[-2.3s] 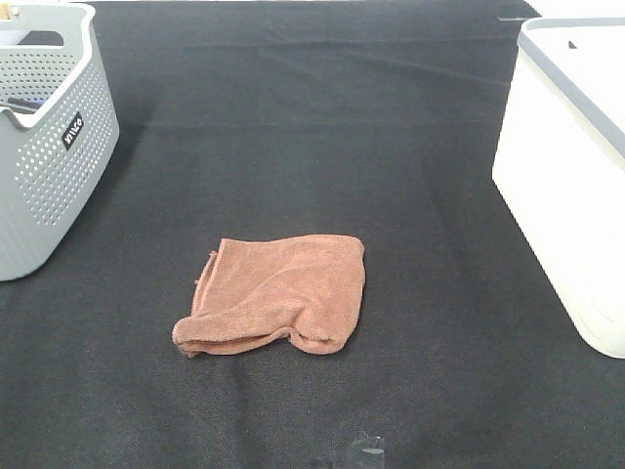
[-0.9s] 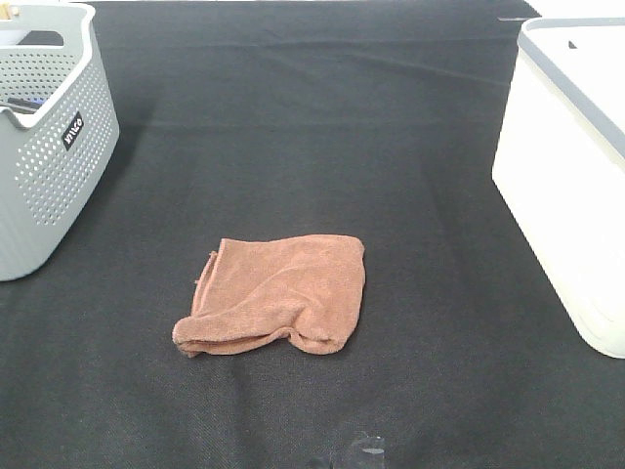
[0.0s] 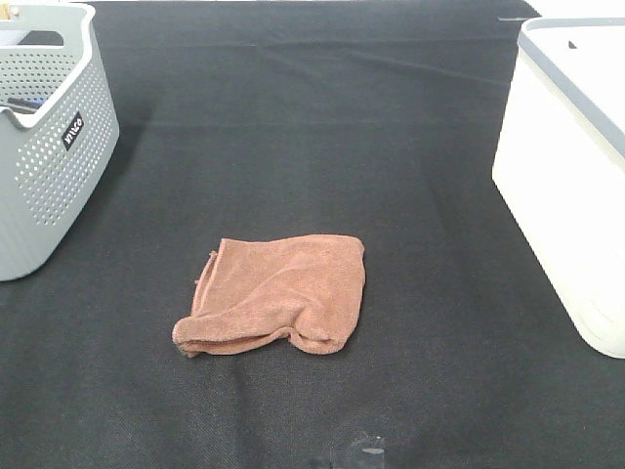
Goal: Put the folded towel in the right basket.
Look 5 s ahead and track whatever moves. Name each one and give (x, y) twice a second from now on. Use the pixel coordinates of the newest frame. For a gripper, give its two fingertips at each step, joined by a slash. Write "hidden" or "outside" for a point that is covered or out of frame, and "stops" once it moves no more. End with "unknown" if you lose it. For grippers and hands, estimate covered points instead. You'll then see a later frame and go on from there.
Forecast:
black robot gripper: outside outside outside outside outside outside outside (421, 140)/(507, 180) (381, 193)/(461, 232) (337, 248)/(409, 286) (314, 251)/(377, 294)

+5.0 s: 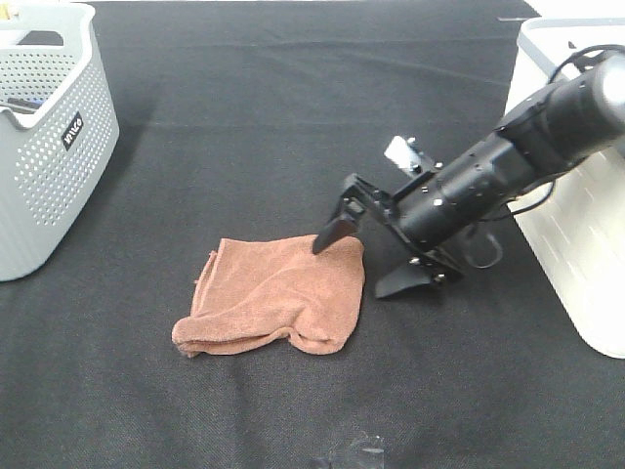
folded orange-brown towel: (276, 293) (256, 292) (236, 271) (377, 66) hidden (622, 118) hidden hidden hidden hidden hidden
black robot gripper: (314, 251)/(377, 294) (273, 259)/(309, 281) (233, 246)/(246, 250) outside outside outside outside outside outside outside outside

